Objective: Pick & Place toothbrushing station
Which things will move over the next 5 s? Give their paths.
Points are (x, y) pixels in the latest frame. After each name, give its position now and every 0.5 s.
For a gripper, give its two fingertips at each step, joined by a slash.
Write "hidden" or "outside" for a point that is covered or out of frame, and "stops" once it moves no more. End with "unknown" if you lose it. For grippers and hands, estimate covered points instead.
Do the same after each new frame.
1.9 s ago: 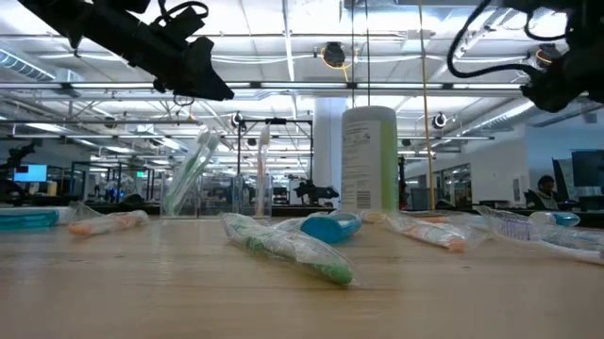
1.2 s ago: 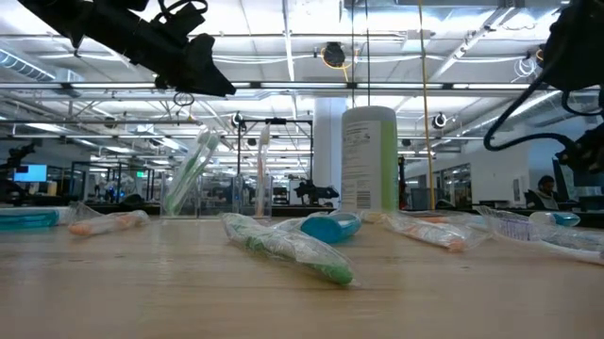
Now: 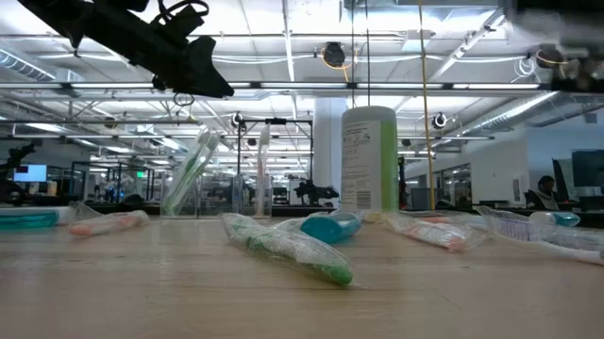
wrapped blue toothbrush: hidden hidden hidden (269, 6) (260, 53) (248, 113) (251, 120) (261, 139) (266, 155) (269, 167) (270, 167)
robot's left gripper: (224, 94)/(234, 92) (224, 94)/(234, 91) (225, 93)/(235, 91) (224, 91)/(234, 88) (215, 77)/(224, 73) (213, 79)/(222, 75) (213, 79)/(222, 75) (214, 79)/(223, 75) (214, 79)/(223, 74) (214, 79)/(223, 74) (211, 88)/(220, 83)
robot's right gripper: outside outside outside outside (266, 52)/(266, 52) (256, 101)/(256, 101) (258, 104)/(258, 104) (266, 130)/(266, 130) (273, 146)/(273, 146) (278, 157)/(282, 157) (293, 153)/(300, 152)

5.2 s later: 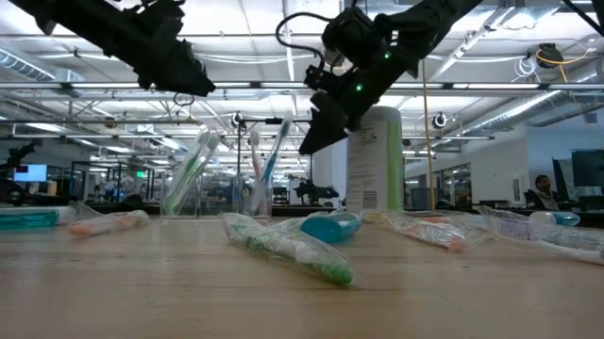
small teal mouthwash bottle: (31, 218) (31, 218) (31, 218) (30, 218) (26, 183) (22, 139) (93, 51) (167, 5) (219, 18) (226, 71) (226, 123)
robot's left gripper: (209, 94)/(216, 89) (146, 123)/(153, 113) (49, 186)/(61, 187) (49, 216)/(61, 218) (42, 223)/(49, 224) (26, 181)/(31, 180) (132, 54)/(135, 46) outside (233, 6)/(239, 5) (234, 59)/(241, 58) (227, 107)/(233, 105)
robot's right gripper: (302, 152)/(309, 152) (290, 136)/(295, 137) (283, 128)/(286, 129) (280, 125)/(283, 125) (278, 122)/(281, 122) stops

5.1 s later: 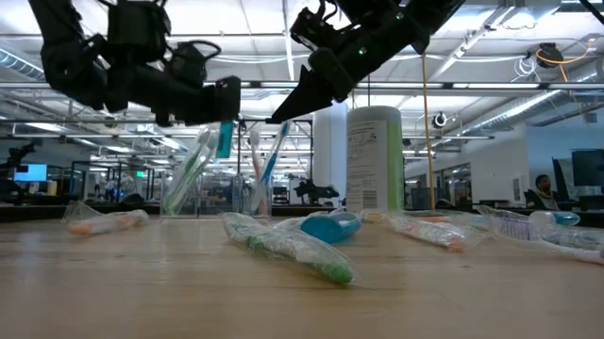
small teal mouthwash bottle: (226, 133) (226, 162) (229, 177) (234, 183) (234, 183) (232, 186) stops
robot's left gripper: (230, 116)/(236, 115) (231, 151)/(238, 151) (233, 161)/(242, 160) (240, 167)/(248, 166) (240, 168)/(249, 166) (236, 168)/(251, 166) (239, 128)/(253, 124) (228, 128)/(238, 119) (214, 151)/(222, 143) stops
robot's right gripper: (276, 119)/(279, 119) (276, 119)/(279, 119) (276, 119)/(278, 118) (276, 119)/(278, 118) (276, 119)/(278, 118) (276, 119)/(278, 118) (276, 119)/(278, 118) (283, 125)/(287, 128) (444, 180)/(441, 182) (525, 209)/(522, 209) (526, 253)/(525, 250)

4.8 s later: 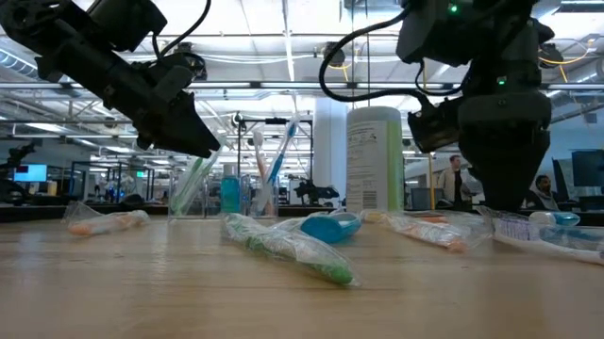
wrapped blue toothbrush: (547, 232) (547, 232) (528, 148) (427, 84) (325, 20) (270, 60) (252, 115) (249, 139) (247, 157) (246, 170) (246, 170)
robot's left gripper: (212, 154)/(220, 146) (212, 154)/(220, 146) (213, 152)/(221, 144) (215, 150)/(223, 141) (217, 147)/(225, 138) (218, 147)/(226, 137) stops
robot's right gripper: (508, 237)/(510, 237) (530, 254)/(529, 253) (481, 142)/(481, 142) outside outside (264, 25)/(264, 26) (247, 86)/(247, 86) (247, 112)/(248, 112) (249, 125)/(253, 127) (245, 92)/(252, 96) (272, 70)/(277, 74)

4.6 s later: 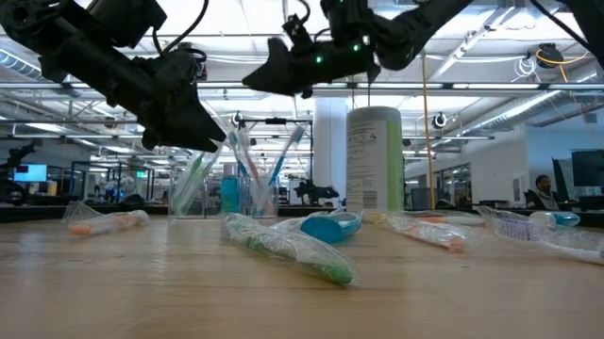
wrapped orange toothbrush: (107, 222) (107, 222) (107, 222) (107, 222) (107, 222) (107, 222) (100, 198) (91, 168) (83, 137) hidden hidden
robot's left gripper: (218, 148)/(226, 137) (218, 147)/(224, 133) (204, 158)/(211, 141) (176, 170)/(185, 154) (123, 162)/(141, 155) (126, 201)/(147, 199) (123, 227)/(128, 227) (117, 220)/(118, 220) (136, 143)/(137, 142) outside outside
robot's right gripper: (245, 82)/(253, 87) (278, 54)/(282, 60) (349, 72)/(349, 77) (381, 134)/(380, 138) (380, 140)/(380, 144) stops

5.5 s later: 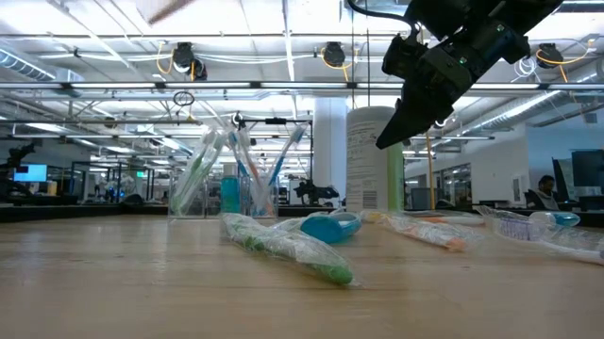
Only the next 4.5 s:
wrapped orange toothbrush: (177, 4) (223, 40) (212, 89) (206, 124) (203, 147) (200, 157) (196, 165) (194, 172) stops
robot's left gripper: outside (245, 16)/(245, 16) (228, 60)/(229, 60) (216, 99)/(216, 99) (215, 117)/(216, 117) (210, 134)/(211, 133) (208, 150)/(210, 149) (207, 153)/(211, 152) (206, 151)/(218, 147) (207, 118)/(218, 111)
robot's right gripper: (380, 141)/(380, 144) (379, 139)/(378, 142) (372, 132)/(372, 136) (370, 130)/(370, 133) (357, 114)/(357, 118) (357, 114)/(357, 118) (351, 105)/(351, 109) (351, 105)/(351, 109) (358, 112)/(356, 119) (359, 114)/(358, 121)

